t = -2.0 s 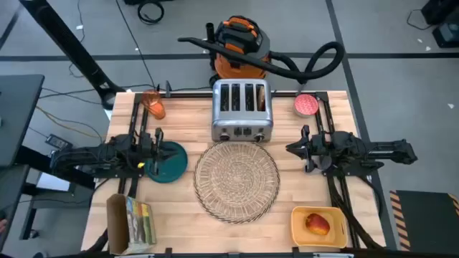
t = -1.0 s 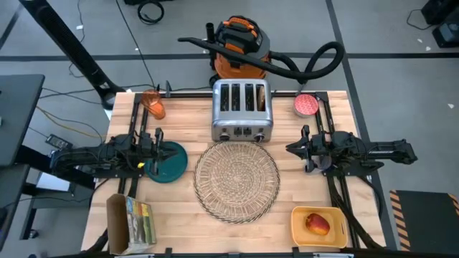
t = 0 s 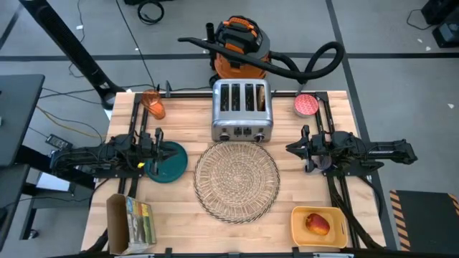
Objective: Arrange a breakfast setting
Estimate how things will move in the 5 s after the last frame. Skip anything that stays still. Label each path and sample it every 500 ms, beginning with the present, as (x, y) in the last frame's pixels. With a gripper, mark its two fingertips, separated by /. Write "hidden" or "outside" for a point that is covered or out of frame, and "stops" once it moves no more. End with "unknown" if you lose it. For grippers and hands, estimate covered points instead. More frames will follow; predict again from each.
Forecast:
orange translucent cup: (153, 105) (153, 105) (153, 105) (153, 105) hidden (153, 105) (153, 105) (152, 105) (153, 108) (171, 123) (191, 141)
robot's left gripper: (180, 150)/(180, 153) (180, 150)/(180, 153) (176, 147)/(175, 150) (186, 129)/(186, 131) (178, 98)/(180, 100) (153, 95)/(160, 98) (152, 100)/(161, 103) (155, 103)/(161, 106) (157, 107)/(158, 107) (166, 112)/(166, 112) (189, 150)/(189, 151)

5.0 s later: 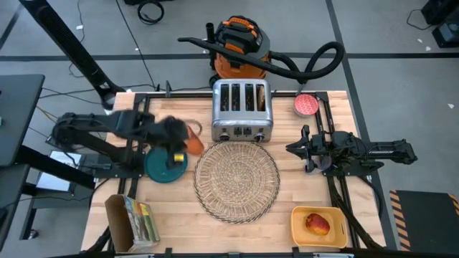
orange translucent cup: (191, 141) (223, 160) (249, 152) (255, 153) (258, 153) (259, 153) stops
robot's left gripper: (189, 150)/(189, 151) (223, 168)/(223, 168) (244, 154)/(243, 155) (249, 154)/(248, 155) (249, 156)/(248, 157) (249, 156)/(248, 158) (253, 154)/(250, 159) (255, 149)/(251, 156) (232, 172)/(225, 179) (214, 200)/(206, 205) (218, 175)/(214, 181)
robot's right gripper: (285, 149)/(285, 146) (286, 147)/(286, 144) (293, 138)/(293, 136) (278, 138)/(278, 136) (270, 144)/(270, 140) (268, 146)/(268, 141) (270, 146)/(270, 139) (275, 135)/(277, 126) (287, 114)/(294, 109) (295, 113)/(303, 107) (294, 116)/(301, 111)

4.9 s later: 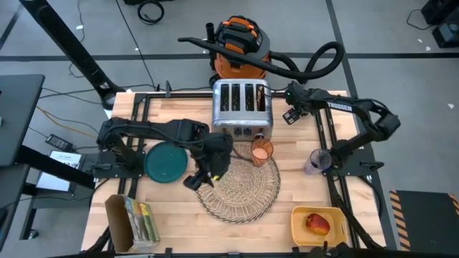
pink patterned bowl: hidden hidden hidden hidden (293, 96) (272, 114) (248, 163) (233, 187) (230, 181) (234, 176) (236, 175)
robot's left gripper: (217, 180)/(213, 186) (217, 166)/(214, 173) (213, 158)/(211, 166) (208, 153)/(206, 161) (204, 144)/(203, 152) (200, 141)/(199, 149) (195, 137)/(194, 146) stops
robot's right gripper: (295, 114)/(302, 109) (295, 115)/(299, 112) (299, 108)/(300, 108) (297, 102)/(298, 102) (285, 107)/(285, 106) (264, 129)/(264, 128) (243, 180)/(243, 179) (240, 208)/(239, 207) (238, 193)/(237, 192) (243, 187)/(242, 186) (244, 189)/(242, 187)

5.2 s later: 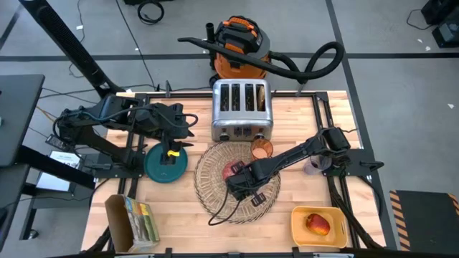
teal plate: (166, 162) (166, 162) (166, 162) (166, 162) (166, 162) (166, 162) (174, 166) (184, 171) (195, 183) (206, 198) (213, 205)
robot's left gripper: (195, 137)/(194, 145) (194, 137)/(193, 145) (191, 125)/(191, 133) (182, 141)/(183, 148) (179, 168)/(182, 174) (180, 170)/(183, 176) (182, 172)/(183, 174) (186, 184)/(186, 184) (186, 208)/(186, 209) (195, 216)/(194, 217) (200, 220)/(199, 221)
robot's right gripper: (245, 190)/(242, 186) (241, 185)/(237, 177) (250, 116)/(256, 109) (257, 102)/(263, 95) (253, 114)/(258, 106) (252, 117)/(257, 108) (252, 117)/(257, 108) (254, 131)/(257, 122) (257, 139)/(260, 130) stops

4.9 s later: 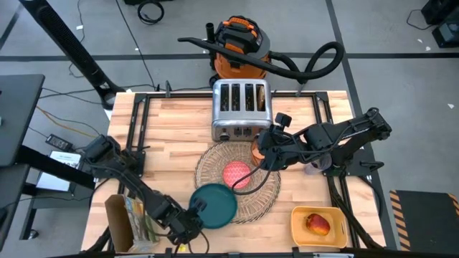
robot's left gripper: (199, 222)/(198, 223) (201, 217)/(200, 219) (200, 215)/(196, 221) (198, 195)/(195, 202) (202, 175)/(200, 182) stops
robot's right gripper: (257, 141)/(260, 132) (257, 147)/(259, 137) (259, 157)/(261, 147) (261, 161)/(261, 152) (263, 162)/(262, 157) (265, 159)/(265, 158) (264, 157)/(264, 156) (264, 156)/(264, 154) (264, 158)/(263, 151) (264, 157)/(264, 148) (265, 113)/(271, 106)

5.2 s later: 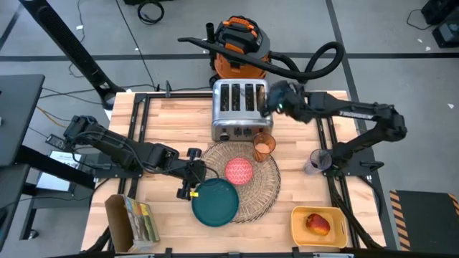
slice of toast: (260, 98) hidden hidden hidden (264, 83) (254, 109) (231, 161) (217, 191) (214, 201) (213, 205) (214, 205)
robot's left gripper: (204, 174)/(202, 181) (203, 175)/(202, 182) (203, 176)/(202, 183) (203, 176)/(201, 183) (199, 175)/(198, 183) (201, 161)/(200, 168) (192, 149)/(192, 157) (188, 167)/(186, 174) (189, 184)/(187, 192) (195, 187)/(193, 195) (197, 182)/(196, 190)
robot's right gripper: (267, 96)/(274, 92) (261, 92)/(269, 89) (260, 93)/(267, 92) (260, 92)/(263, 91) (262, 83)/(263, 82) (256, 97)/(257, 96) (229, 159)/(229, 159) (212, 206)/(212, 205) (211, 209)/(211, 208) (211, 210)/(211, 205) (217, 217)/(216, 208)

